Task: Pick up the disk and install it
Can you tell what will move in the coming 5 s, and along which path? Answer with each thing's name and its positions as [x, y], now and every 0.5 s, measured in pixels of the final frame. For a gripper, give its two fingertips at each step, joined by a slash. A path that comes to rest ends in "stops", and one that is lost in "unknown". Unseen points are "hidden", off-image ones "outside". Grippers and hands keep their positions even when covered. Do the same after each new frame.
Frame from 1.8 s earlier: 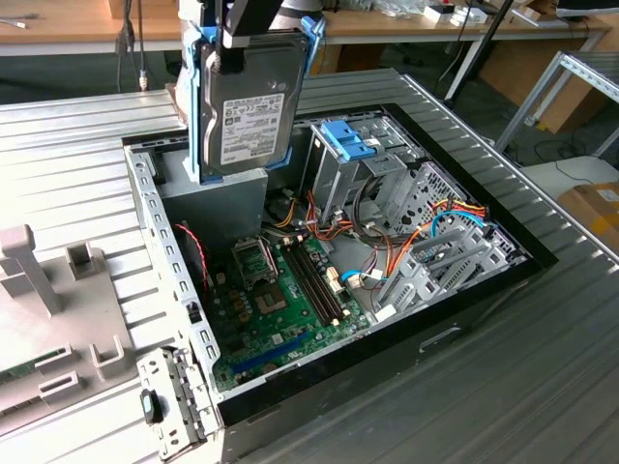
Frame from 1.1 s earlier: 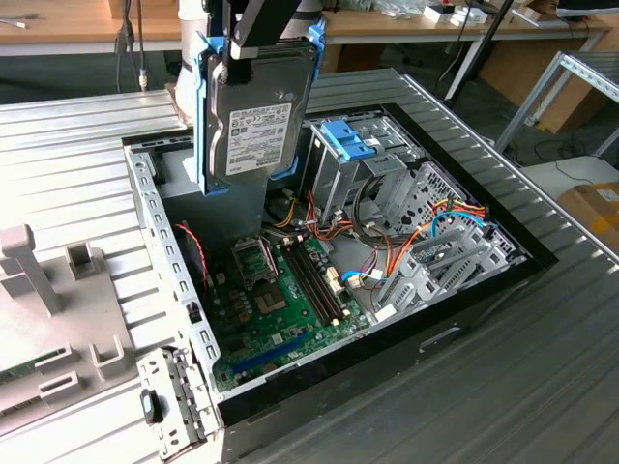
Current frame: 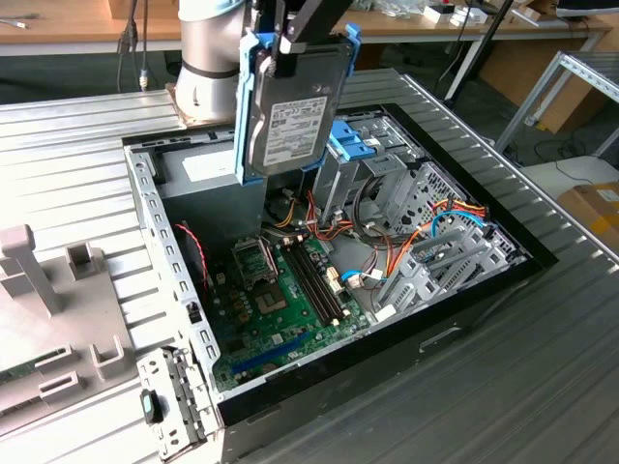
hard disk in blue caddy: [293, 105] [317, 102] [335, 99] [347, 97] [353, 100] [359, 103] [365, 106] [368, 107] [368, 107] [371, 110] [383, 126]
gripper: [268, 59]/[282, 76] [297, 56]/[312, 72] [317, 52]/[332, 68] [335, 49]/[350, 64] [344, 52]/[360, 67] [351, 58]/[367, 73] [356, 62]/[372, 77] [356, 62]/[372, 78] [356, 62]/[372, 78] [356, 63]/[373, 78] [371, 77]/[388, 94]

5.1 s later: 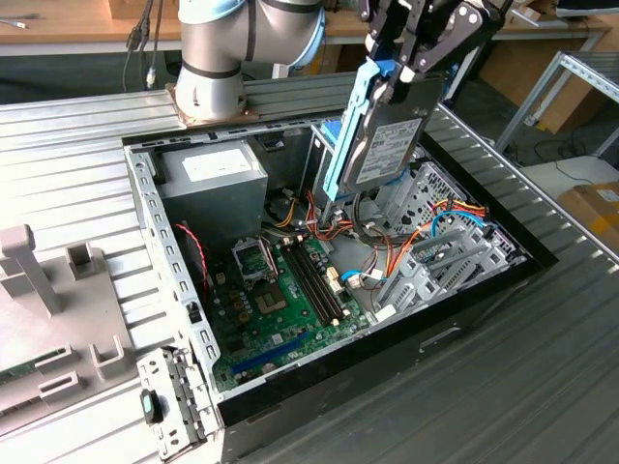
hard disk in blue caddy: [385, 129] [394, 139] [404, 152] [412, 162] [423, 176] [436, 197] [443, 208] [460, 205] [476, 201] stops
gripper: [374, 81]/[392, 98] [387, 95]/[406, 112] [400, 108]/[420, 127] [410, 120]/[430, 139] [418, 128]/[439, 147] [443, 152]/[466, 174] [453, 162]/[477, 184] [475, 156]/[498, 178] [486, 153]/[510, 174] stops

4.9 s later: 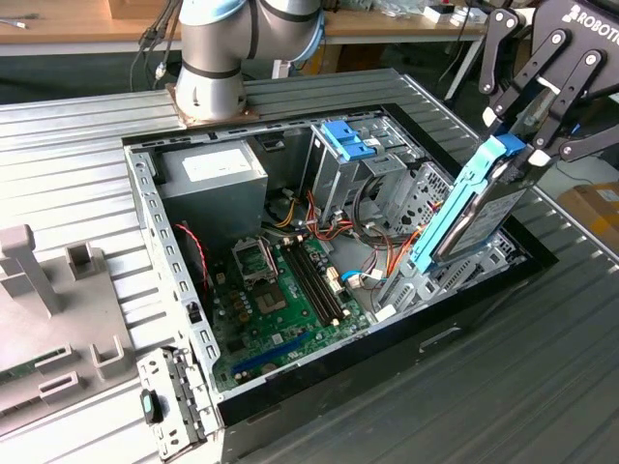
hard disk in blue caddy: [477, 201] [486, 198] [492, 197] [495, 199] [493, 199] [488, 198] [481, 195] [478, 201] [476, 201] [474, 201] [471, 201]
gripper: [487, 153]/[510, 174] [501, 149]/[524, 170] [501, 153]/[523, 173] [505, 155]/[527, 174] [505, 158]/[527, 177] [490, 152]/[510, 170] [488, 153]/[508, 171] [486, 158]/[505, 177] [484, 160]/[504, 178] [480, 157]/[500, 175] [477, 161]/[496, 179]

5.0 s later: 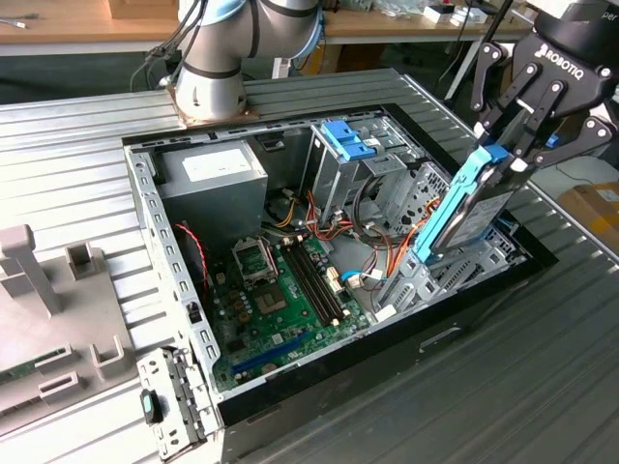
hard disk in blue caddy: [471, 201] [465, 210] [459, 220] [452, 229] [448, 235] [445, 239] [439, 250] [428, 270] stops
gripper: [477, 161]/[496, 179] [471, 171]/[489, 188] [466, 179]/[484, 197] [460, 190]/[477, 208] [453, 204]/[469, 221] [450, 211]/[465, 228] stops

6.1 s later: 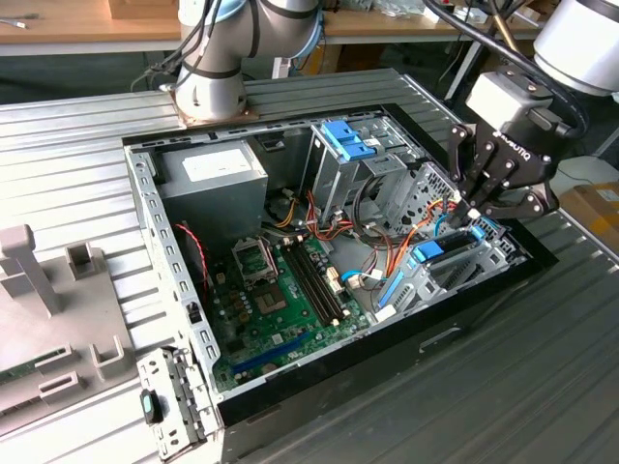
gripper: [460, 220]/[460, 220] [469, 216]/[470, 216] [477, 213]/[478, 213] [489, 208]/[489, 209] [491, 208]/[492, 208] [495, 204]/[495, 204] stops

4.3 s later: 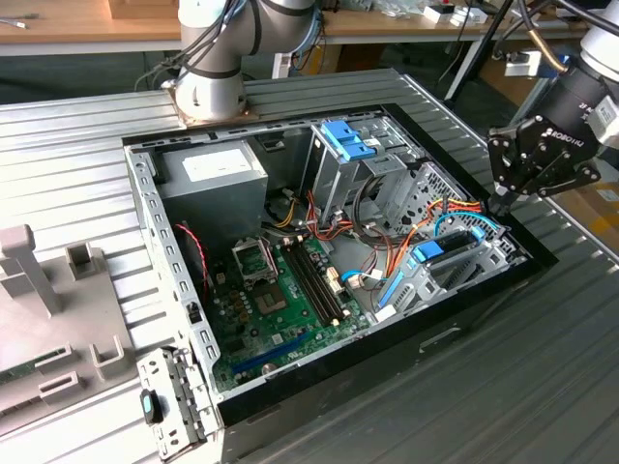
gripper: [498, 205]/[498, 205] [498, 204]/[498, 205] [495, 204]/[500, 205] [484, 207]/[504, 211] [481, 208]/[500, 212] [480, 209]/[499, 214] [480, 211]/[499, 215] [479, 210]/[498, 215] [482, 211]/[495, 214] stops

